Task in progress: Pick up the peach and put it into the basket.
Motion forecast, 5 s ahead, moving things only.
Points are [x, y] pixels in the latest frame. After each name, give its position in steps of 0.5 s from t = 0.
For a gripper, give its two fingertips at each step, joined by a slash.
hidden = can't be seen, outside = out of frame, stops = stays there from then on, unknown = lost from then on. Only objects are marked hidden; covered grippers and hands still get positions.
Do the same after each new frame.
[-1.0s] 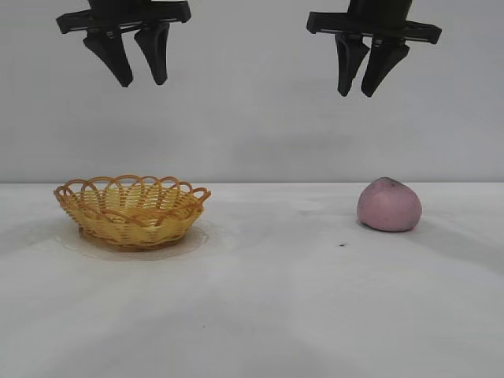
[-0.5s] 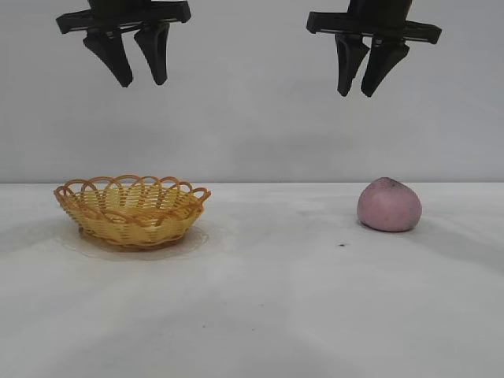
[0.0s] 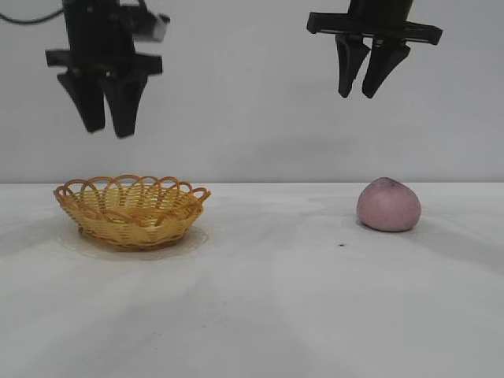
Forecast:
yellow wicker basket: [132, 213] [151, 178] [187, 112] [235, 179] [230, 218] stops
left gripper: [95, 130]/[125, 135] [98, 134]/[119, 133] [119, 113]/[129, 99] [155, 191]/[166, 172] [143, 232]/[163, 210] [103, 216]/[165, 181] [50, 165]/[114, 140] outside outside outside outside
right gripper: [344, 96]/[369, 97] [344, 96]/[369, 97] [344, 97]/[369, 98] [343, 98]/[368, 98] [343, 98]/[368, 99] [343, 98]/[369, 99] [343, 99]/[368, 100] [343, 99]/[368, 101] [343, 100]/[368, 101] [348, 103]/[373, 103] [357, 105]/[382, 105]

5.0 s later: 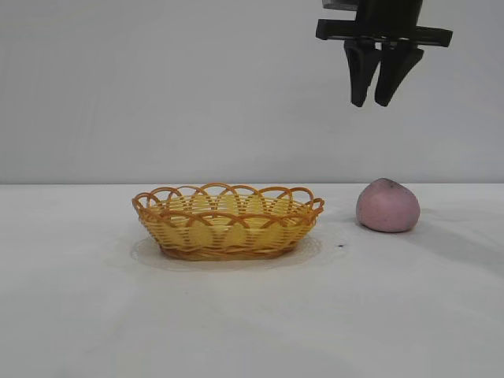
pink peach: [389, 206] [388, 209] [290, 112] [232, 193] [235, 209] stops
right gripper: [358, 105]/[383, 105] [376, 189]/[393, 189] [289, 88]/[300, 85] [222, 168]/[236, 165] [228, 96]/[290, 96] [405, 137]/[470, 138] [454, 139]/[502, 139] outside outside outside outside

